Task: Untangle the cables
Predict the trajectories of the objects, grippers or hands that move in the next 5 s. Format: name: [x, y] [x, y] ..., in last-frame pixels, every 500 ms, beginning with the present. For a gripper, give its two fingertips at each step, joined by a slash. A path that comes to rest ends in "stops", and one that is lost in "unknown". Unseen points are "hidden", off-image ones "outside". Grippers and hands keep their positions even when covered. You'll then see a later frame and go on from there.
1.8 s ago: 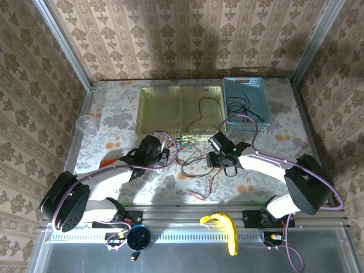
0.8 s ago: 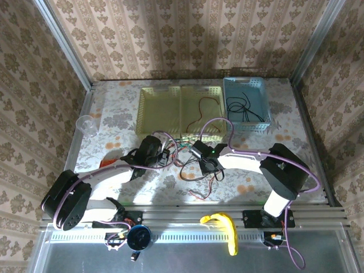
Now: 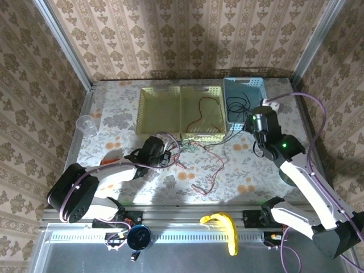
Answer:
black cable: [234, 132] [247, 101] [247, 98] [241, 106] stops
long red cable: [206, 167] [211, 164] [213, 163] [213, 163] [213, 163] [213, 163] [213, 168] [207, 176] [217, 177] [220, 178] [221, 178]
short red cable: [178, 155] [178, 155] [179, 155] [180, 155] [180, 155] [180, 155] [182, 155] [187, 153] [196, 149] [196, 157] [197, 159]
green cable: [181, 146] [183, 147] [184, 148] [185, 148] [185, 148] [186, 148] [187, 148] [183, 147] [168, 145] [171, 146] [176, 146]
green cable: [187, 144] [188, 145] [190, 146] [190, 147] [190, 147] [192, 147] [193, 147] [197, 145] [213, 145] [220, 150] [223, 151]
green cable: [189, 147] [190, 148] [191, 149] [192, 150] [192, 150] [194, 150] [195, 149] [200, 150] [219, 154] [224, 164] [225, 167]
robot's left gripper: [167, 153]/[168, 153] [168, 155]/[168, 155] [170, 156]/[170, 156] [170, 156]/[170, 156] [171, 156]/[171, 157] [173, 155]/[173, 155] [176, 157]/[176, 157] [176, 155]/[176, 155] [150, 146]/[150, 146] [156, 151]/[156, 151] [164, 151]/[164, 151]
robot's right gripper: [254, 117]/[255, 117] [275, 84]/[275, 84] [260, 89]/[260, 89] [251, 107]/[261, 112] [238, 120]/[250, 123] [210, 151]/[221, 151] [197, 151]/[207, 150] [204, 149]/[204, 149] [234, 157]/[234, 157] [236, 155]/[242, 159] [216, 144]/[226, 145]

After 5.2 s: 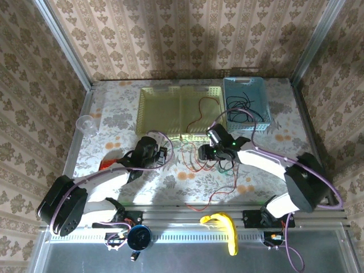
short red cable: [197, 159] [197, 159] [204, 128] [207, 100] [200, 103] [197, 121] stops
green cable: [177, 146] [177, 146] [179, 147] [180, 148] [180, 148] [175, 138] [165, 124] [163, 127] stops
green cable: [224, 150] [224, 150] [224, 150] [224, 150] [224, 150] [224, 150] [224, 150] [224, 150] [223, 145] [221, 138] [210, 127]
robot's left gripper: [165, 149]/[165, 149] [166, 149]/[167, 149] [164, 150]/[164, 150] [164, 156]/[165, 156] [166, 156]/[166, 156] [167, 151]/[168, 152] [148, 122]/[148, 122] [143, 118]/[158, 118] [177, 139]/[191, 147] [182, 147]/[194, 157] [186, 142]/[198, 153]
robot's right gripper: [202, 154]/[211, 153] [192, 152]/[197, 151] [199, 136]/[200, 136] [215, 89]/[215, 89] [203, 95]/[205, 95] [210, 115]/[220, 118] [224, 127]/[234, 130] [222, 135]/[232, 137] [222, 153]/[231, 155] [220, 147]/[221, 147] [211, 137]/[211, 137]

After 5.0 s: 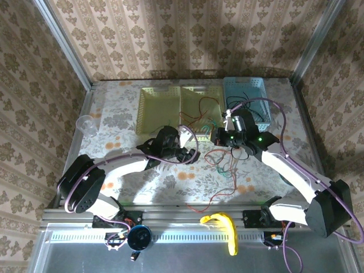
long red cable: [220, 176] [220, 176] [220, 176] [220, 176] [220, 176] [221, 175] [226, 169] [232, 131] [223, 98] [217, 82] [213, 96]
green cable: [210, 127] [173, 116] [152, 109] [153, 106] stops
robot's left gripper: [186, 142]/[198, 153] [137, 134]/[157, 134] [139, 138]/[159, 138] [190, 145]/[203, 157] [212, 154]/[219, 165] [218, 159]/[222, 166] [212, 155]/[217, 162] [196, 148]/[205, 157] [181, 145]/[193, 154] [172, 144]/[186, 151] [172, 144]/[187, 151]
robot's right gripper: [210, 137]/[211, 137] [177, 125]/[178, 125] [171, 125]/[180, 126] [225, 153]/[234, 157] [231, 162]/[238, 165] [232, 163]/[234, 164] [237, 154]/[238, 154] [246, 113]/[246, 113] [230, 67]/[231, 68] [225, 58]/[226, 59] [224, 58]/[225, 58]

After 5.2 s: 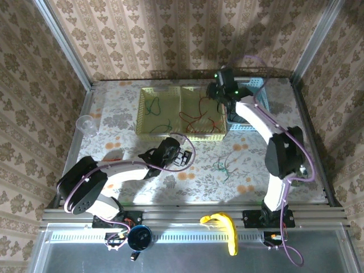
green cable: [222, 168] [222, 168] [222, 166] [220, 164] [217, 159] [211, 148] [209, 144] [211, 146] [213, 148] [205, 134] [178, 114]
robot's left gripper: [173, 144]/[188, 152] [183, 145]/[198, 155] [206, 150]/[215, 161] [208, 153]/[215, 164] [203, 145]/[211, 154] [204, 143]/[210, 150] [204, 142]/[207, 146] [207, 143]/[207, 143] [206, 148]/[206, 148] [199, 148]/[199, 149] [164, 106]/[164, 106]
robot's right gripper: [211, 89]/[217, 91] [219, 122]/[229, 125] [225, 161]/[235, 164] [226, 178]/[227, 178] [223, 163]/[223, 163] [216, 153]/[217, 154] [216, 151]/[216, 151] [216, 151]/[216, 151] [226, 146]/[226, 147] [231, 141]/[236, 144] [236, 138]/[243, 143]

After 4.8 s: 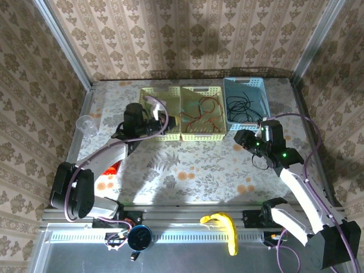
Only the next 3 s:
green cable: [191, 111] [159, 117] stops
robot's left gripper: [179, 118]/[179, 118] [155, 111]/[164, 107] [124, 112]/[145, 108] [86, 151]/[107, 142] [92, 149]/[111, 144] [103, 132]/[124, 131] [105, 132]/[125, 130]
robot's right gripper: [236, 135]/[244, 140] [237, 140]/[245, 145] [254, 140]/[266, 145] [258, 143]/[280, 147] [256, 130]/[276, 134] [246, 125]/[265, 126] [243, 126]/[263, 127]

